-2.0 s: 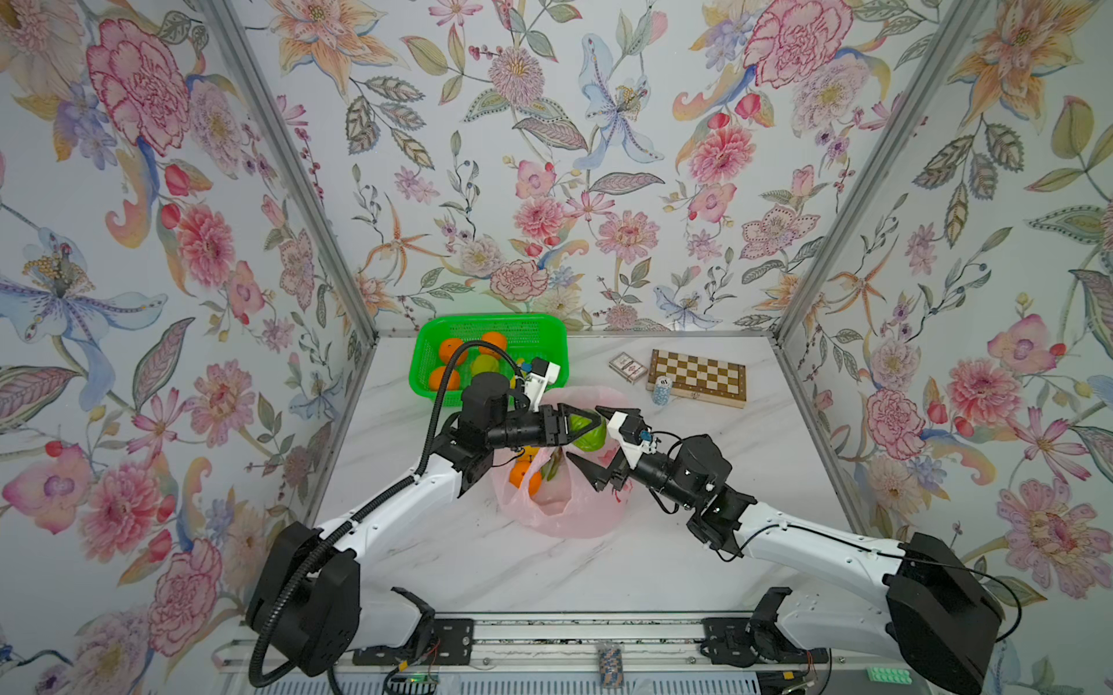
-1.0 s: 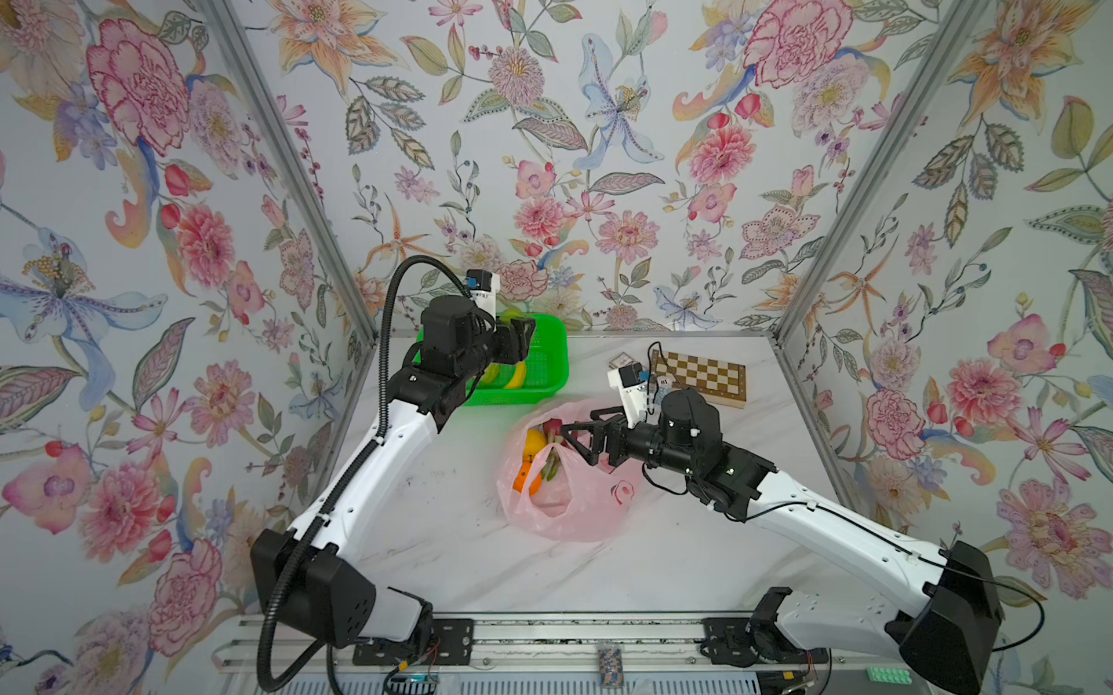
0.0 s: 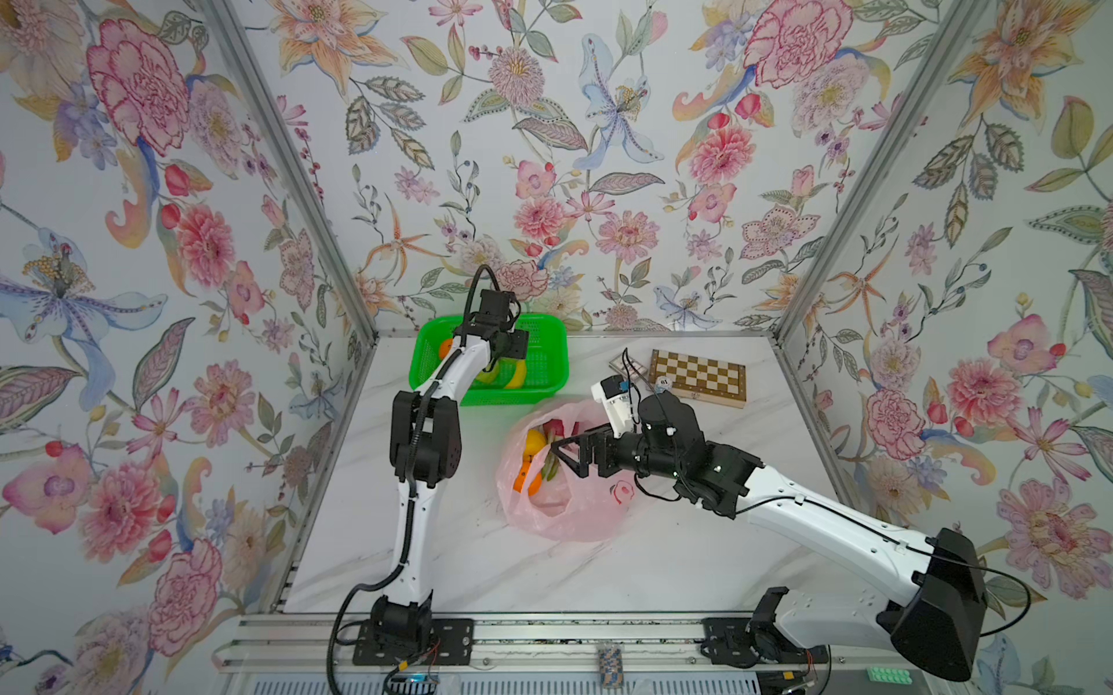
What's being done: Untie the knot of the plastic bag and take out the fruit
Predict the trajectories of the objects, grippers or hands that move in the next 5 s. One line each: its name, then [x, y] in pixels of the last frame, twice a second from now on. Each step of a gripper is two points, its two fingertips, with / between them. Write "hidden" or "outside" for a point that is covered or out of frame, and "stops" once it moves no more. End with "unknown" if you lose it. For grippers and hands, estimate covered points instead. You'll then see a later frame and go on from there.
robot's left gripper: [500, 341]/[523, 344] [501, 348]/[523, 349] [494, 341]/[526, 341] [489, 311]/[524, 309] [495, 375]/[533, 376] [499, 430]/[535, 432] [491, 440]/[518, 441] [493, 445]/[516, 446] [495, 448]/[515, 447] [488, 450]/[493, 450] [486, 449]/[489, 449]
robot's right gripper: [552, 446]/[583, 435] [549, 450]/[580, 438] [561, 446]/[593, 434] [575, 443]/[601, 442] [548, 492]/[565, 489] [545, 497]/[570, 489] [560, 451]/[577, 453] [547, 481]/[562, 478] [517, 469]/[538, 462] [507, 479]/[536, 469] [518, 476]/[538, 469]

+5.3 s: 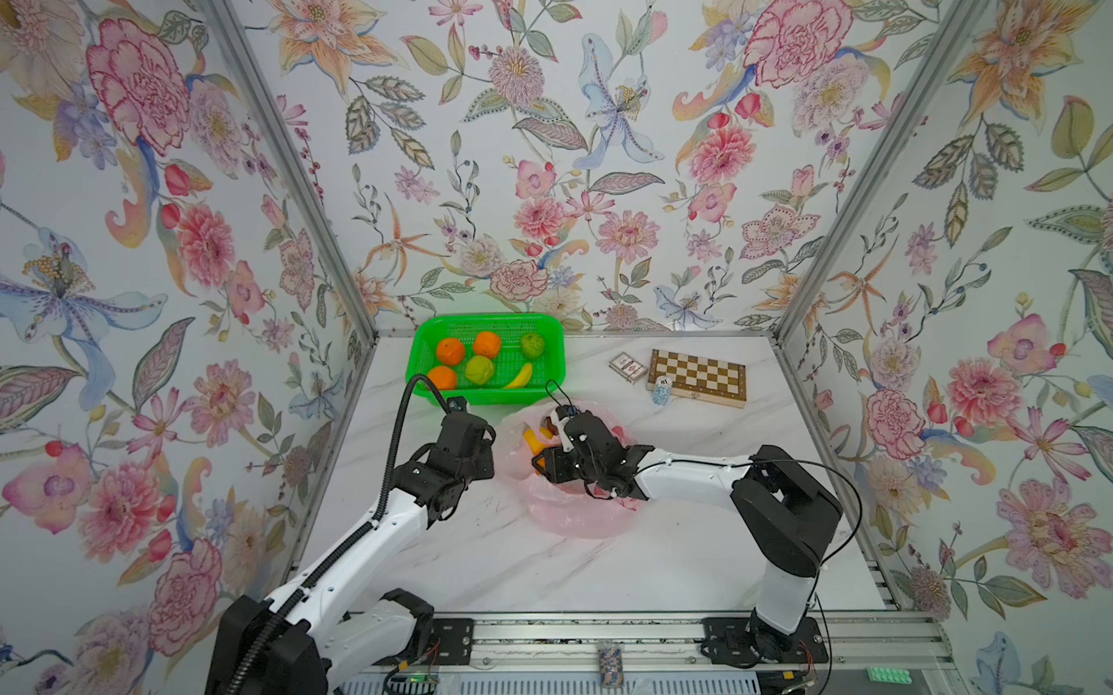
orange: [544, 464] [557, 471] [565, 477] [566, 478] [566, 477] [567, 471] [570, 457] [570, 442] [572, 431] [572, 427] [548, 401]
dragon fruit: [558, 436] [568, 442] stops
robot's left gripper: [473, 451]/[474, 450] [459, 457]/[460, 457] [477, 439]/[500, 438] [549, 498]/[562, 501] [530, 536]/[541, 538] [520, 517]/[543, 521] [516, 479]/[545, 484] [533, 449]/[567, 456] [561, 437]/[583, 444] [563, 437]/[579, 442] [550, 409]/[567, 416]
robot's right gripper: [534, 462]/[554, 458] [546, 465]/[568, 464] [554, 473]/[574, 472] [555, 474]/[577, 473] [546, 476]/[576, 471] [555, 474]/[573, 471] [560, 444]/[576, 446] [568, 428]/[577, 436] [569, 420]/[574, 431] [583, 419]/[590, 436] [615, 406]/[630, 416]

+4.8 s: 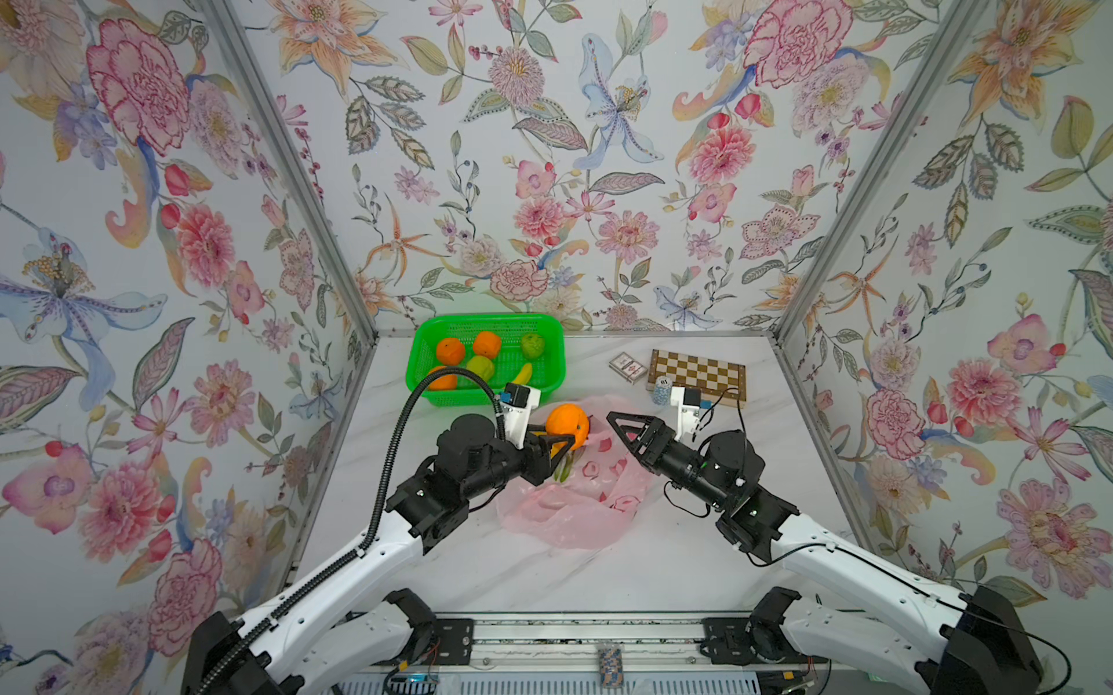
orange: [567, 426] [510, 352] [486, 336] [494, 330] hidden hidden hidden hidden [506, 344] stops
robot's left gripper: [557, 431]/[573, 438] [503, 359]/[522, 358] [473, 334]/[490, 331] [495, 339]/[509, 335] [497, 350]/[519, 344] [488, 348]/[516, 340] [501, 332]/[533, 330] [533, 395]/[565, 417] [552, 419]/[561, 426] [551, 397]/[551, 397] [561, 385]/[562, 385]
robot's right gripper: [609, 415]/[619, 428] [613, 402]/[637, 408] [600, 406]/[628, 412] [586, 402]/[617, 409] [574, 386]/[606, 396] [586, 400]/[617, 409] [596, 426]/[625, 433] [596, 442]/[623, 447] [585, 452]/[610, 456] [571, 460]/[598, 465] [563, 436]/[595, 445]

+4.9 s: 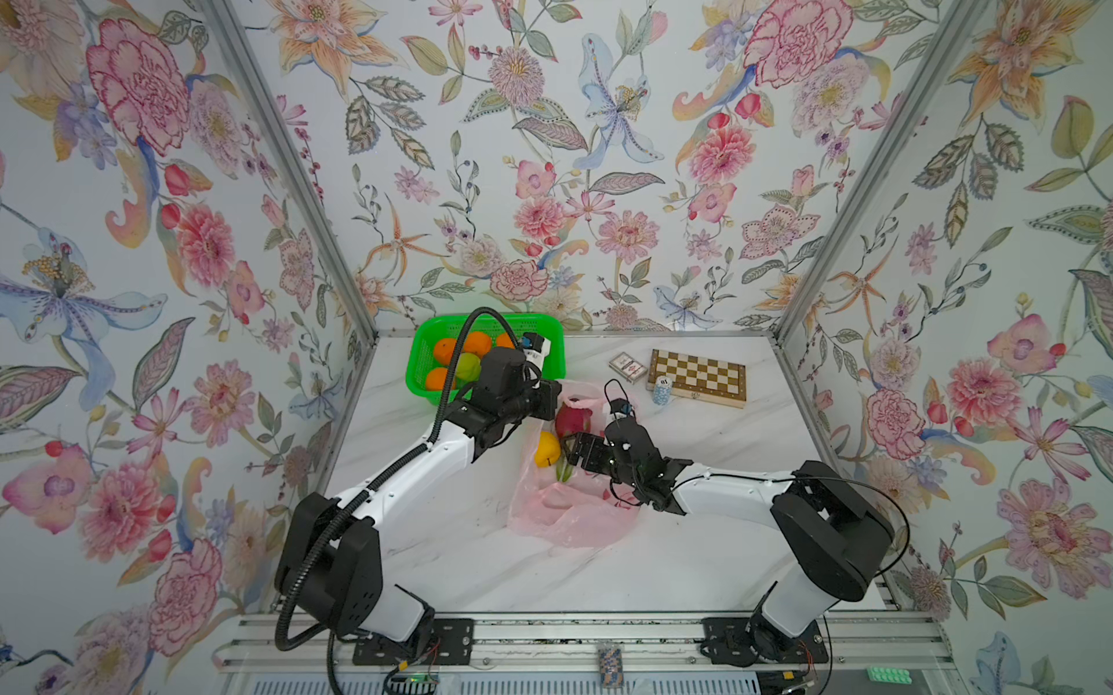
pink plastic bag: [576, 467] [599, 454] [603, 447] [600, 443] [600, 443] [597, 443] [596, 443] [600, 447] stops
dragon fruit: [570, 434] [572, 428] [574, 426] [573, 426] [580, 429] [596, 438] [607, 430] [610, 399] [605, 370] [593, 378] [575, 368]
robot's left gripper: [561, 388]/[561, 388] [563, 381]/[563, 381] [562, 386]/[563, 386] [557, 387]/[558, 387] [554, 387]/[555, 387] [551, 388]/[553, 389] [547, 387]/[557, 389] [540, 356]/[580, 359] [568, 358]/[601, 349] [582, 366]/[607, 355] [554, 342]/[582, 334]
robot's right gripper: [563, 440]/[594, 448] [567, 413]/[599, 425] [549, 416]/[578, 425] [556, 421]/[573, 425] [568, 423]/[587, 427] [583, 447]/[604, 449] [595, 424]/[614, 426] [606, 391]/[626, 389] [582, 376]/[606, 363] [572, 382]/[595, 366] [580, 390]/[616, 368]

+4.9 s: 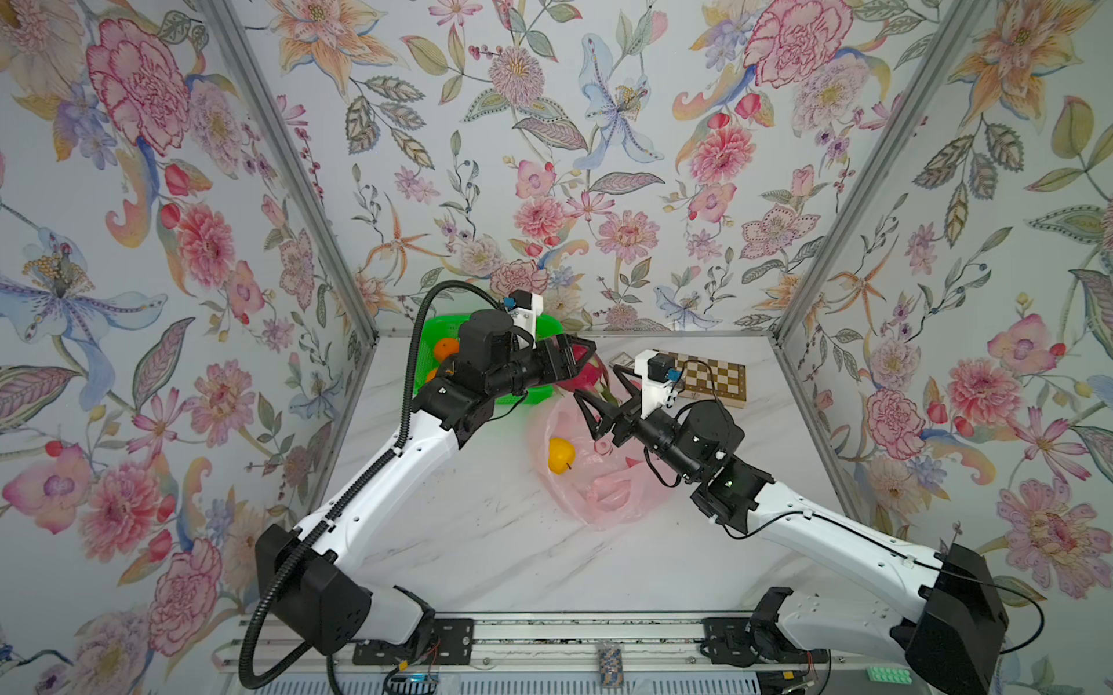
dragon fruit: [583, 372] [523, 341] [517, 342] [515, 355] [510, 360] [502, 364] [499, 367] hidden hidden [499, 367] [499, 367]
robot's left gripper: [564, 352]/[592, 345] [503, 324]/[527, 309] [495, 335]/[514, 315] [496, 357]/[512, 335] [487, 365]/[506, 337] [478, 359]/[497, 330] [471, 339]/[488, 311] [511, 344]/[544, 331] [546, 396]/[588, 405] [538, 426]/[563, 433] [540, 424]/[549, 426]
robot's right gripper: [576, 391]/[613, 369] [580, 402]/[615, 383] [578, 409]/[612, 394] [577, 413]/[611, 400] [575, 414]/[609, 401] [575, 415]/[608, 402] [581, 417]/[612, 407] [604, 431]/[624, 430] [583, 488]/[598, 488] [562, 497]/[579, 497] [553, 455]/[584, 455]

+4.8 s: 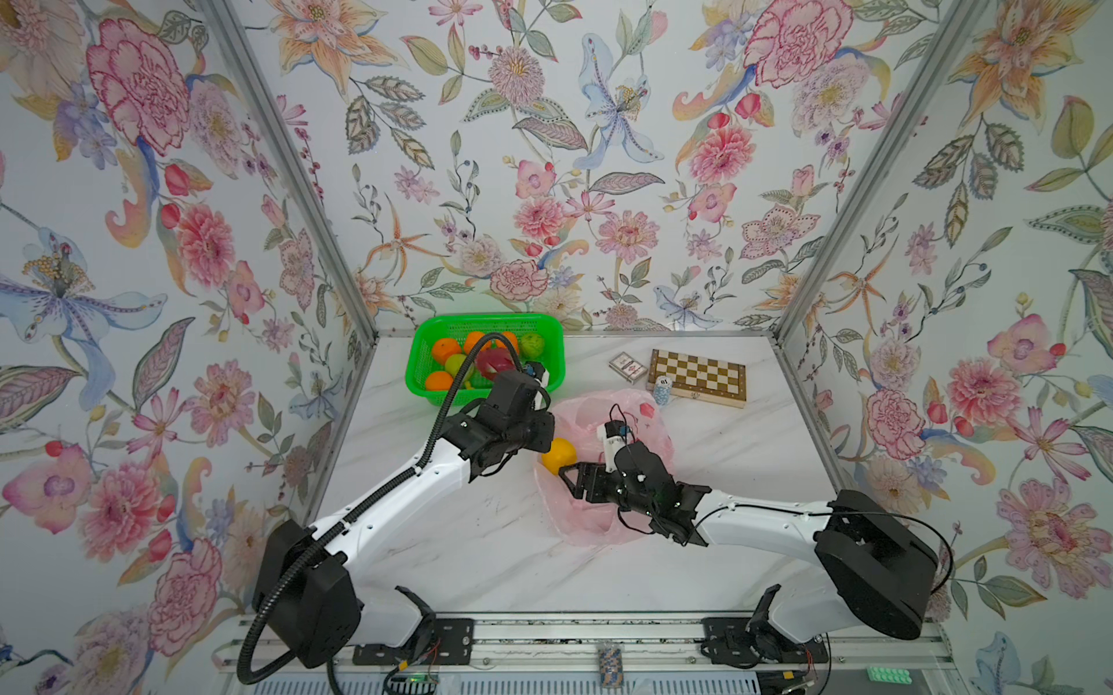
yellow fruit: [558, 455] [558, 457] [558, 457] [563, 456] [569, 458] [574, 470] [576, 460] [598, 427] [598, 414] [589, 418] [566, 381]
robot's left gripper: [540, 422]/[553, 425] [540, 429]/[546, 430] [540, 430]/[544, 431] [533, 429]/[536, 429] [531, 427]/[535, 427] [533, 421]/[538, 421] [532, 408]/[542, 408] [521, 389]/[557, 390] [566, 395]/[593, 438] [583, 402]/[598, 435] [570, 387]/[592, 415]
robot's right gripper: [560, 471]/[585, 472] [553, 449]/[586, 449] [543, 452]/[574, 452] [549, 452]/[569, 452] [561, 457]/[581, 457] [563, 473]/[581, 471] [561, 468]/[578, 462] [591, 429]/[607, 427] [589, 409]/[600, 412] [580, 420]/[589, 423] [593, 407]/[610, 410]

